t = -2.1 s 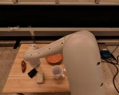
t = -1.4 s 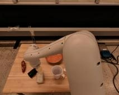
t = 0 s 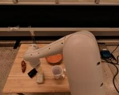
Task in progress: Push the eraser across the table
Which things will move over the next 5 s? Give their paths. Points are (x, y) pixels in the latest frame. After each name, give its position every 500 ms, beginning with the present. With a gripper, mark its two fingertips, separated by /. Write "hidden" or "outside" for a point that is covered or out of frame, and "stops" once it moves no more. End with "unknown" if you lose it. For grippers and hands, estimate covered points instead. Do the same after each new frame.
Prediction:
black eraser: (34, 72) (34, 72) (34, 72) (34, 72) (34, 72) (34, 72) (34, 72) (34, 72) (34, 71) (34, 70) (33, 69)
robot's right gripper: (40, 74)/(31, 66) (36, 75)/(28, 69) (29, 78)/(27, 77) (30, 79)/(30, 79) (33, 80)/(33, 79) (34, 79)/(34, 78) (34, 78)/(34, 77) (35, 76)/(34, 76) (36, 74)/(35, 74) (35, 73)/(35, 73) (35, 71)/(34, 71)

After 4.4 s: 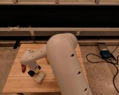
black eraser: (34, 71) (33, 69) (32, 67) (31, 65) (31, 65) (31, 65) (31, 65) (31, 65) (31, 65) (31, 64) (31, 63)
robot's right gripper: (36, 73)/(35, 73) (35, 71)/(34, 71) (34, 69)/(34, 69) (33, 67)/(32, 66) (32, 65)/(32, 65) (31, 66)/(31, 66) (26, 73)/(25, 73) (25, 75)/(24, 75) (25, 75)/(24, 75) (26, 74)/(25, 73) (27, 71)/(27, 71)

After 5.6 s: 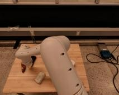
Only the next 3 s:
black eraser: (32, 62) (33, 59) (34, 57) (35, 54) (36, 52) (36, 51) (36, 51)
robot's right gripper: (28, 68)/(28, 68) (29, 65)/(29, 65) (30, 63)/(30, 63) (33, 60)/(32, 60) (33, 58)/(33, 58) (34, 56)/(34, 56) (34, 55)/(32, 54)

